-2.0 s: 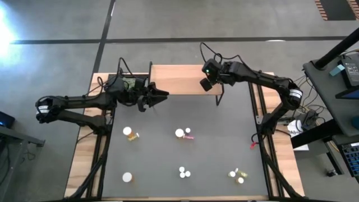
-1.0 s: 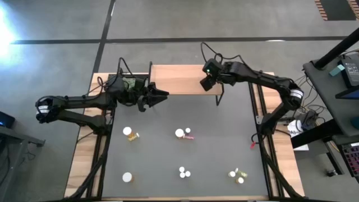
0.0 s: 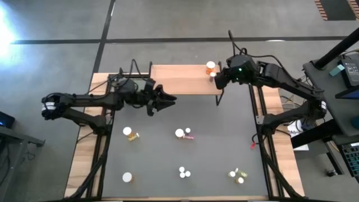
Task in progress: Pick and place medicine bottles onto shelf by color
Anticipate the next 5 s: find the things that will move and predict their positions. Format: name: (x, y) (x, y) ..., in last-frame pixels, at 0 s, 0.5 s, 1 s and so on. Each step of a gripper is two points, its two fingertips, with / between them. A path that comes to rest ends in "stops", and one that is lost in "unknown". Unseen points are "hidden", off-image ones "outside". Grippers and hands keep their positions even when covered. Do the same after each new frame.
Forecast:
robot's left gripper: (177, 99)/(175, 102) (183, 118)/(183, 121) (183, 134)/(184, 138) (190, 148)/(191, 151) (191, 130)/(190, 133) (186, 113)/(182, 118) (190, 112)/(186, 117) (190, 116)/(190, 121) (185, 121)/(189, 127) (180, 124)/(184, 131) (177, 126)/(182, 133)
robot's right gripper: (217, 74)/(222, 71) (215, 78)/(220, 75) (220, 83)/(224, 79) stops

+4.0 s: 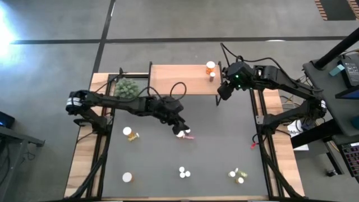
large orange pill bottle: (179, 134) (179, 134) (179, 134) (179, 134) (179, 134) (179, 134) (179, 134) (180, 132) (179, 111) (169, 90) hidden
robot's left gripper: (185, 122)/(189, 128) (178, 124)/(183, 131) (177, 126)/(182, 133) (177, 126)/(183, 133) (177, 128)/(183, 135) (176, 129)/(182, 136) (177, 129)/(181, 135) (178, 129)/(181, 134) (178, 111)/(183, 115) (170, 87)/(174, 93) (161, 79)/(164, 84)

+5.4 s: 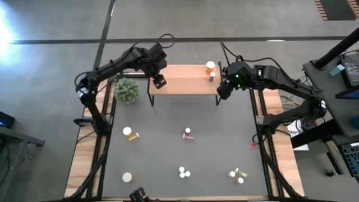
robot's left gripper: (156, 74)/(160, 79) (156, 71)/(160, 76) (157, 69)/(161, 74) (156, 67)/(160, 72) (155, 66)/(160, 71) (156, 63)/(161, 68) (156, 60)/(162, 65) (156, 77)/(161, 84) (153, 108)/(160, 113) (151, 124)/(158, 128) (142, 132)/(147, 138)

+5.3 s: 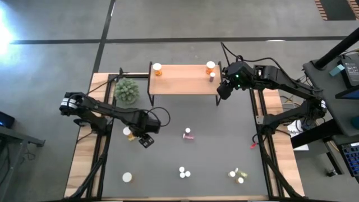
small yellow pill bottle: (134, 137) hidden hidden hidden hidden hidden hidden hidden hidden hidden (188, 112)
robot's left gripper: (138, 134)/(143, 140) (136, 136)/(140, 142) (132, 137)/(137, 142) (130, 137)/(136, 144) (130, 137)/(135, 143) (130, 138)/(135, 144) (131, 140)/(134, 143) (138, 142)/(140, 144) (164, 141)/(165, 143) (179, 128)/(180, 131) (188, 111)/(189, 114)
robot's right gripper: (220, 83)/(225, 79) (220, 83)/(225, 79) (220, 83)/(225, 79) (220, 83)/(225, 79) (220, 83)/(225, 79) (220, 83)/(225, 79) (220, 83)/(225, 79) (220, 83)/(225, 79) (220, 83)/(225, 79) (218, 81)/(222, 77) (207, 76)/(212, 72)

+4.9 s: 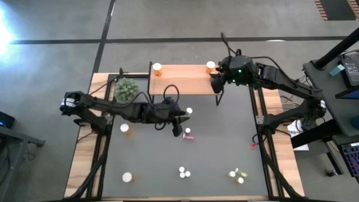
robot's right gripper: (210, 75)/(214, 70) (199, 91)/(202, 88) (192, 101)/(194, 98) (189, 112)/(190, 107) (189, 111)/(190, 105) (188, 113)/(188, 108) (188, 112)/(189, 109) (194, 110)/(194, 107) (210, 93)/(211, 89) (216, 84)/(218, 81) (214, 86)/(216, 83)

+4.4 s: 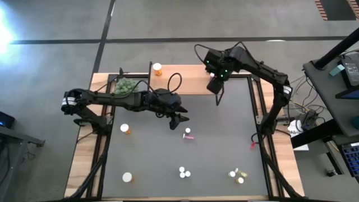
robot's left gripper: (187, 112)/(189, 118) (187, 112)/(189, 119) (187, 112)/(188, 119) (187, 112)/(188, 119) (187, 112)/(188, 119) (187, 111)/(189, 117) (175, 130)/(179, 135) (146, 161)/(153, 164) (126, 172)/(135, 174) (123, 176)/(131, 178) (121, 177)/(130, 180)
robot's right gripper: (216, 83)/(218, 80) (214, 85)/(216, 83) (212, 85)/(214, 82) (212, 85)/(214, 82) (212, 85)/(216, 80) (218, 80)/(223, 75) (219, 91)/(223, 85) (218, 104)/(220, 96) stops

